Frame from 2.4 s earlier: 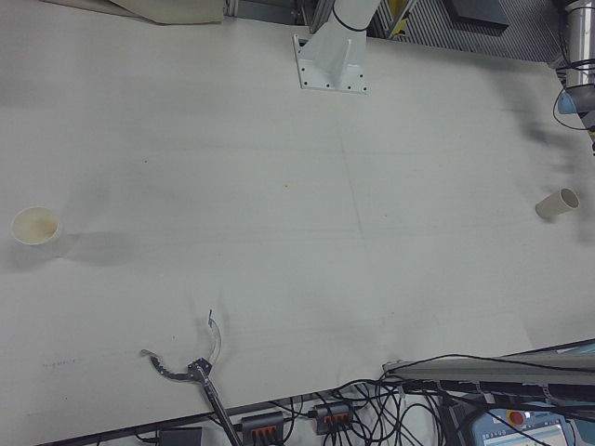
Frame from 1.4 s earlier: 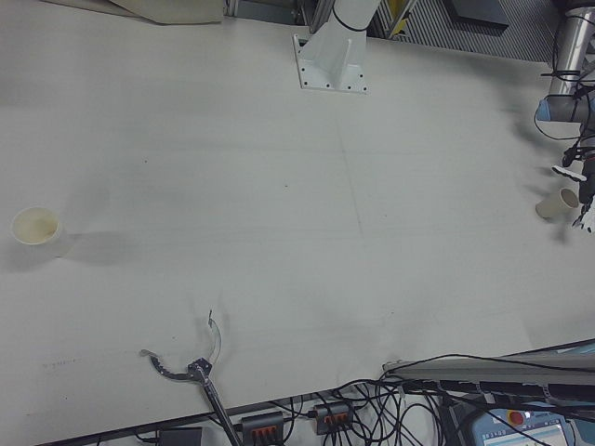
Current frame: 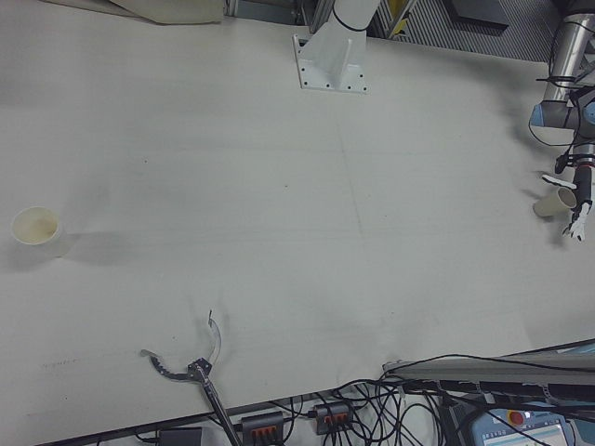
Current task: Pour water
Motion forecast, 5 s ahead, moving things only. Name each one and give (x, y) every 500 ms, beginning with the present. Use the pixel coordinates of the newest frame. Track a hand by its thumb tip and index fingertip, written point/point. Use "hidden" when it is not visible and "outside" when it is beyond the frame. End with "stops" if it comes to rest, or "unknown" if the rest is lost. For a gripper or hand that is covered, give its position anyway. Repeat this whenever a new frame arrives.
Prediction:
beige cup: (554, 202) (555, 201) (556, 200) (557, 200) (559, 201) (561, 201) (563, 201) (564, 200) stops
left robot hand: outside outside outside outside outside outside (18, 161)/(0, 237) (23, 169)/(0, 242) (34, 185)/(0, 252) (44, 199)/(1, 261) (51, 204)/(11, 266)
right robot hand: (542, 176)/(563, 232) (543, 181)/(561, 225) (544, 187)/(558, 217) (545, 191)/(556, 210) (548, 192)/(560, 210) (552, 192)/(563, 211) (554, 192)/(565, 210) (555, 191)/(566, 210) stops

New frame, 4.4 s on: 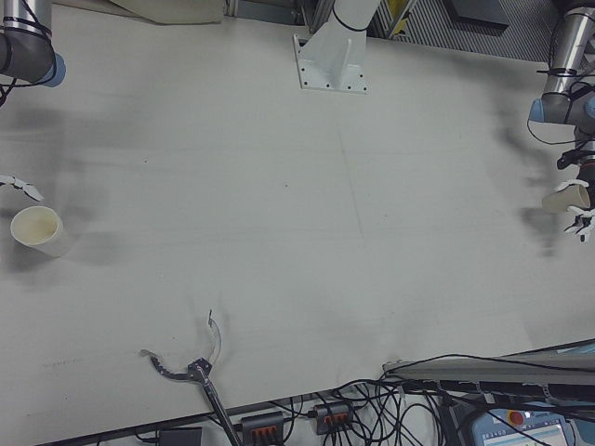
stack of white paper cups: (42, 231) (42, 231) (68, 234) (96, 235) (92, 213) (110, 186) (137, 156) (257, 116) (371, 60) (450, 2) (461, 5)
beige cup: (566, 199) (567, 198) (568, 197) (569, 196) (570, 195) (570, 193) (571, 190) (561, 187) (532, 181) (493, 169) (473, 128)
left robot hand: (43, 199)/(0, 260) (51, 203)/(10, 266) (72, 214)/(54, 263) (94, 221)/(98, 256) (98, 196)/(88, 226) (113, 163)/(103, 192) (134, 127)/(129, 156) (250, 84)/(260, 107) (359, 40)/(376, 51) (431, 0)/(447, 0) (445, 3)/(458, 4)
right robot hand: (556, 190)/(568, 208) (557, 189)/(569, 207) (558, 188)/(570, 205) (560, 187)/(572, 204) (561, 186)/(573, 204) (563, 183)/(575, 201) (565, 179)/(576, 199) (556, 174)/(565, 194) (527, 167)/(533, 188) (486, 153)/(488, 174) (461, 112)/(462, 128)

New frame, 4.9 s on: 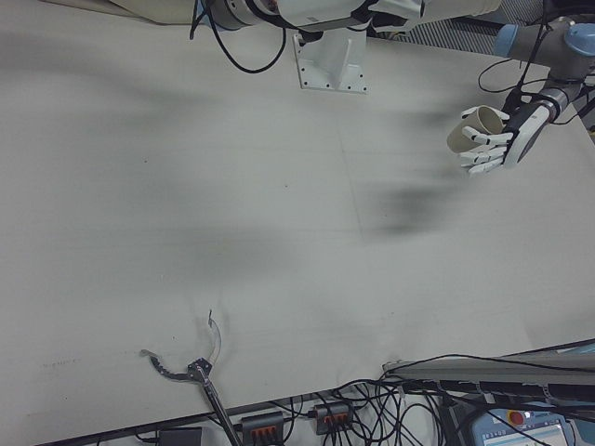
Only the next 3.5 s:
stack of white paper cups: (459, 0) (471, 33) (481, 61) (468, 30) (440, 4) (332, 6) (283, 107) (300, 317)
beige cup: (474, 130) (466, 117) (458, 105) (456, 108) (467, 115) (546, 142) (589, 159) (593, 165)
left robot hand: (442, 0)/(454, 0) (463, 17)/(478, 28) (482, 31)/(499, 52) (465, 14)/(482, 24) (432, 0)/(445, 1) (316, 0)/(304, 6) (194, 46)/(173, 59) (64, 142)/(53, 163)
right robot hand: (462, 114)/(464, 130) (453, 101)/(452, 114) (444, 88)/(440, 100) (442, 91)/(438, 104) (453, 98)/(451, 112) (538, 125)/(546, 142) (584, 142)/(593, 161) (589, 149)/(593, 169)

